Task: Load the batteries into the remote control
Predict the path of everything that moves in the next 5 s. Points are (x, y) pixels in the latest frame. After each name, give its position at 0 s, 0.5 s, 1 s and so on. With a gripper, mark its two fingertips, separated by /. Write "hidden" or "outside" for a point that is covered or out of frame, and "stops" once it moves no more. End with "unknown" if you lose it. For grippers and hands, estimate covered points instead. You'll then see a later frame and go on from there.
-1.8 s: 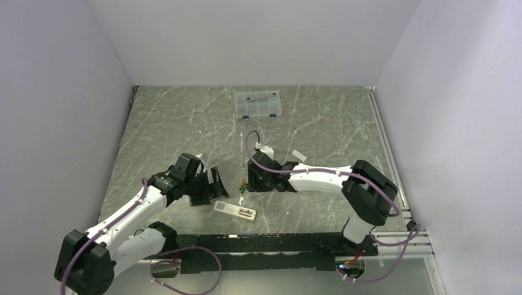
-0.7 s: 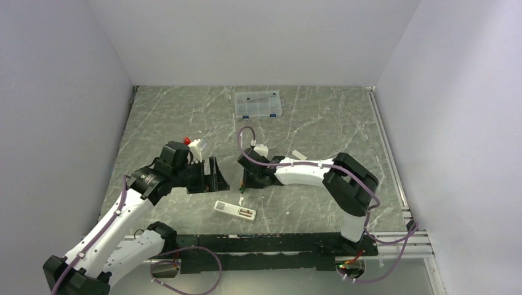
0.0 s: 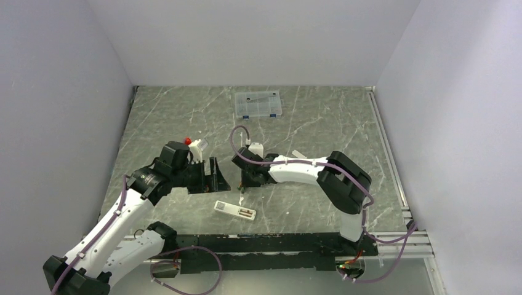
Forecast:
green and gold battery: (243, 189) (244, 190) (245, 190) (247, 191) (250, 194) (255, 197) (257, 199) (251, 207) (246, 212) stops
robot's left gripper: (212, 189)/(230, 187) (212, 189)/(230, 187) (212, 189)/(230, 187) (212, 189)/(230, 187) (212, 191)/(230, 188) (212, 194)/(230, 190) (212, 196)/(229, 191) (210, 202)/(228, 195) stops
robot's right gripper: (244, 184)/(248, 184) (244, 186)/(248, 185) (245, 187)/(249, 186) (246, 188)/(248, 188) (247, 191)/(248, 190) (253, 195)/(254, 194) (252, 195)/(253, 194) (246, 204)/(246, 203) (239, 208)/(240, 207) stops

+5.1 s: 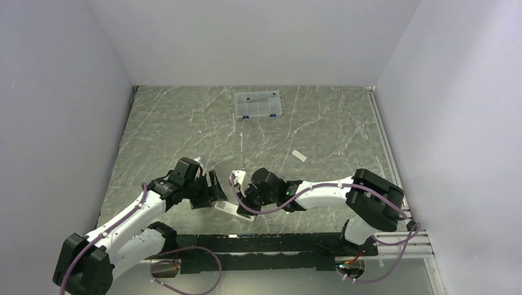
green and gold battery: (245, 214) (245, 214) (245, 215) (245, 216) (245, 216) (245, 216) (245, 216) (245, 217) (243, 218) (239, 219) (232, 217)
robot's left gripper: (211, 204)/(226, 198) (211, 204)/(226, 198) (211, 204)/(226, 198) (211, 203)/(227, 198) (211, 203)/(227, 198) (212, 203)/(227, 197) (213, 203)/(228, 197) (216, 206)/(230, 200) (223, 205)/(236, 198) (231, 198)/(243, 192) (242, 197)/(253, 192)
robot's right gripper: (237, 212)/(238, 211) (238, 211)/(238, 210) (239, 213)/(240, 212) (239, 215)/(239, 213) (239, 216)/(240, 213) (238, 213)/(240, 208) (246, 205)/(248, 203) (255, 211)/(255, 211) (252, 216)/(252, 216) (248, 225)/(248, 225) (242, 224)/(242, 224)

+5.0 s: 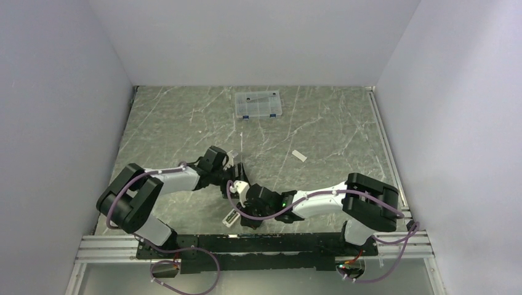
robot's left gripper: (243, 197)/(254, 192) (254, 200)/(265, 197) (248, 191)/(261, 189) (227, 183)/(241, 181) (213, 205)/(222, 202) (214, 214)/(220, 211) (216, 214)/(221, 211) stops
robot's right gripper: (241, 224)/(241, 224) (241, 222)/(241, 222) (240, 215)/(240, 214) (247, 209)/(248, 207) (245, 203)/(246, 202) (243, 205)/(244, 204) (238, 209)/(239, 208) (236, 209)/(238, 208) (234, 207)/(236, 206) stops

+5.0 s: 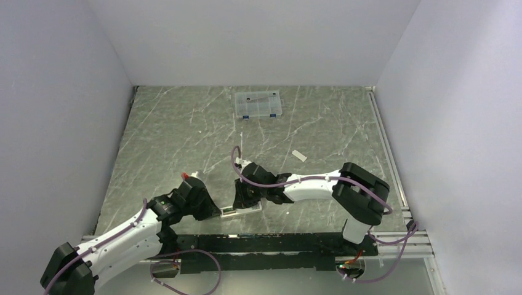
green and gold battery: (230, 211) (230, 211) (230, 211) (230, 211) (230, 211) (230, 211) (230, 211) (230, 212) (233, 215) (238, 216) (243, 214)
robot's left gripper: (220, 212)/(220, 212) (220, 212)/(220, 212) (220, 212)/(220, 212) (220, 212)/(220, 212) (221, 212)/(221, 211) (222, 205)/(225, 204) (226, 201)/(228, 201) (230, 202)/(230, 202) (230, 207)/(230, 207) (232, 211)/(232, 211) (237, 212)/(237, 212)
robot's right gripper: (233, 207)/(234, 207) (233, 207)/(233, 207) (233, 208)/(233, 208) (234, 207)/(234, 207) (236, 206)/(237, 205) (243, 207)/(245, 207) (254, 215)/(255, 215) (256, 213)/(256, 213) (252, 207)/(252, 207) (244, 201)/(244, 201) (240, 198)/(241, 197)

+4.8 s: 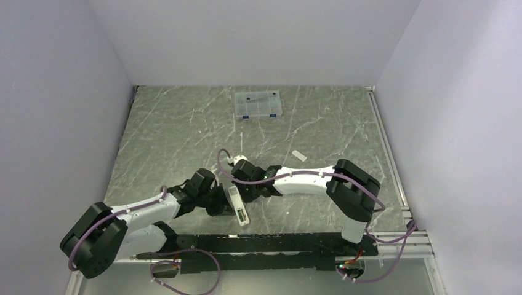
robot's left gripper: (234, 212)/(234, 212) (238, 213)/(238, 213) (231, 211)/(232, 211) (229, 212)/(230, 212) (228, 212)/(229, 212) (227, 213)/(228, 213) (227, 213)/(228, 213) (226, 215)/(227, 215) stops
robot's right gripper: (243, 198)/(244, 198) (237, 194)/(241, 191) (239, 179)/(246, 177) (243, 179)/(250, 180) (236, 180)/(245, 180) (240, 183)/(250, 184) (235, 181)/(245, 184) (235, 179)/(245, 182) (236, 177)/(244, 180) (239, 177)/(243, 178) (235, 177)/(240, 177)

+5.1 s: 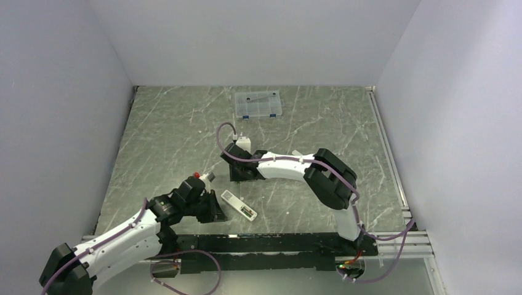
robot's right gripper: (234, 177)/(240, 177) (235, 179)/(241, 178) (237, 180)/(241, 180) (240, 181)/(240, 181) (248, 187)/(248, 187) (252, 195)/(252, 195) (251, 207)/(251, 207) (251, 211)/(251, 211) stops

